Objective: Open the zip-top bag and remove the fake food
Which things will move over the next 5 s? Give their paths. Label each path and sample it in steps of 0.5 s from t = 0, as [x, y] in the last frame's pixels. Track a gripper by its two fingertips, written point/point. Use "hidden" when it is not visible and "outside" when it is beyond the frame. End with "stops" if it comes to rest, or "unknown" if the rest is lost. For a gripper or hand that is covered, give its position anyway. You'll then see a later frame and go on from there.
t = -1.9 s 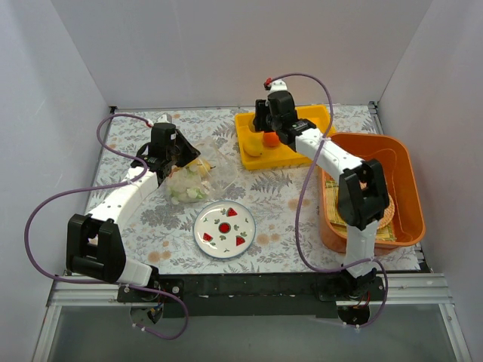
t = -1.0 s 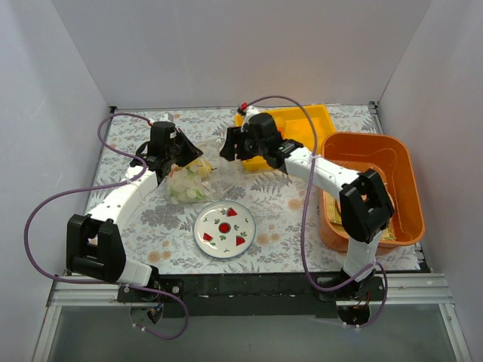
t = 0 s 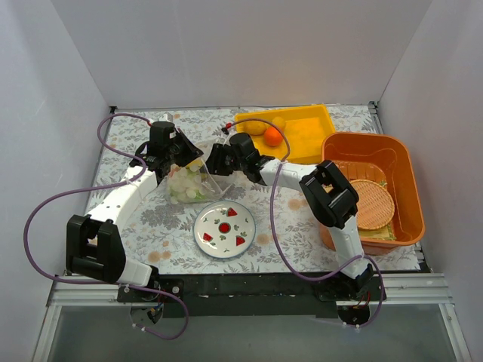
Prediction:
yellow bell pepper: [195, 161] [195, 161] [195, 161] [195, 161] [198, 152] [208, 155] hidden hidden hidden [321, 142] [321, 142]
robot's right gripper: [200, 170]/[206, 171] [196, 164]/[199, 164] [196, 166]/[199, 166] [199, 168]/[199, 168] [205, 159]/[205, 159] [218, 160]/[218, 160] [253, 143]/[253, 143] [294, 125]/[294, 125] [281, 134]/[290, 133] [218, 163]/[224, 162] [211, 169]/[216, 169]

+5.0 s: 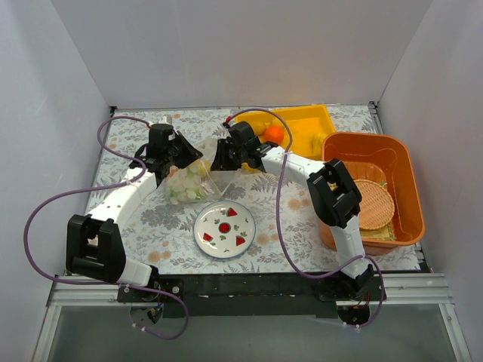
yellow pear: [202, 167] [202, 168] [202, 168] [203, 168] [203, 168] [207, 165] [216, 161] [254, 141] [295, 135] hidden [306, 140]
robot's right gripper: [212, 168]/[216, 168] [212, 171]/[218, 172] [211, 172]/[215, 173] [211, 175]/[215, 175] [212, 175]/[212, 175] [213, 169]/[213, 169] [224, 162]/[224, 162] [257, 140]/[257, 140] [292, 128]/[296, 128] [275, 139]/[285, 138] [213, 170]/[219, 169]

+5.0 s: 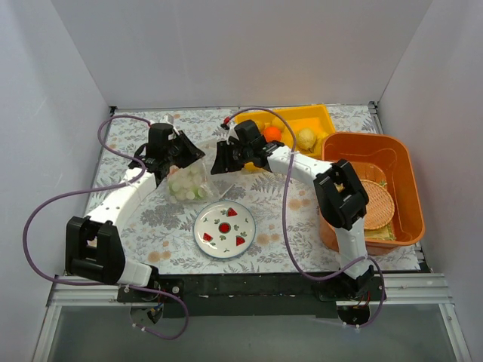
white cauliflower with green leaves: [188, 184] [189, 184] [189, 183] [190, 182] [192, 180] [195, 178] [198, 178] [199, 177] [199, 176] [203, 170] [212, 169]
robot's left gripper: [202, 155]/[204, 153] [174, 160]/[182, 154] [172, 179]/[173, 177] [174, 178]/[175, 177] [171, 180]/[173, 178] [165, 187]/[171, 181] [168, 206]/[174, 197] [173, 202]/[177, 195] [176, 200]/[176, 199] [167, 200]/[167, 199] [160, 197]/[161, 196]
robot's right gripper: [212, 171]/[218, 170] [203, 172]/[212, 172] [195, 176]/[206, 176] [186, 183]/[199, 182] [192, 182]/[193, 182] [196, 177]/[198, 177] [201, 177]/[204, 177] [201, 177]/[204, 177] [201, 177]/[204, 176] [202, 167]/[205, 166] [213, 166]/[216, 166]

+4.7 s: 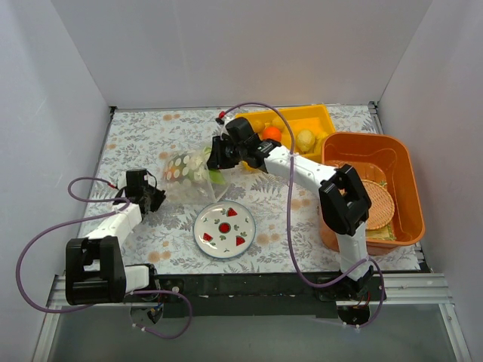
white cauliflower with green leaves: [207, 167] [218, 171] [227, 175] [242, 168] [268, 144] [284, 138] [285, 138] [275, 143] stops
round orange fruit: [272, 137] [272, 137] [272, 137] hidden hidden hidden [263, 136] [257, 136] hidden [257, 136] [257, 136]
robot's left gripper: [162, 198]/[163, 196] [158, 198]/[159, 196] [154, 192]/[155, 191] [150, 191]/[150, 189] [149, 191]/[150, 189] [150, 189]/[151, 188] [151, 186]/[151, 185] [142, 176]/[147, 169] [155, 170]/[156, 168] [161, 174]/[162, 172] [169, 182]/[170, 180]
robot's right gripper: [207, 166]/[211, 165] [219, 169]/[222, 168] [228, 175]/[231, 173] [235, 172]/[237, 170] [281, 134]/[285, 133] [296, 124]/[300, 124] [287, 125]/[305, 125] [247, 151]/[251, 151] [214, 175]/[216, 176] [207, 172]/[209, 172] [192, 170]/[198, 171]

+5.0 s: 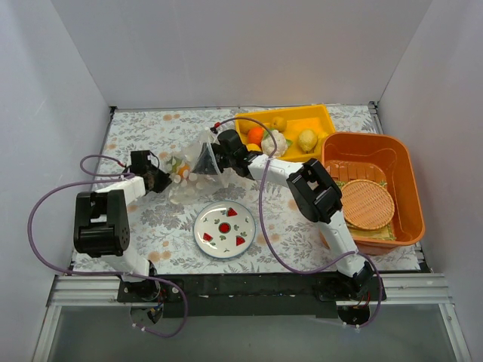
orange and green mango: [180, 167] [183, 168] [187, 169] [191, 169] [198, 167] [225, 152] [263, 134] [289, 130] [293, 129] [292, 127] [289, 125]
robot's left gripper: [169, 182]/[170, 180] [157, 159]/[160, 155] [167, 171]/[169, 170] [177, 170]/[178, 169] [172, 173]/[173, 171] [161, 171]/[162, 169] [158, 171]/[159, 170] [159, 162]/[162, 159] [156, 155]/[165, 144] [170, 148]/[189, 132] [212, 161]/[237, 153]
robot's right gripper: [192, 170]/[198, 171] [188, 170]/[198, 170] [184, 171]/[195, 170] [181, 169]/[193, 168] [189, 171]/[200, 170] [210, 153]/[222, 151] [255, 135]/[270, 133] [283, 127]/[299, 127] [282, 129]/[303, 129] [270, 124]/[294, 122] [268, 171]/[292, 165]

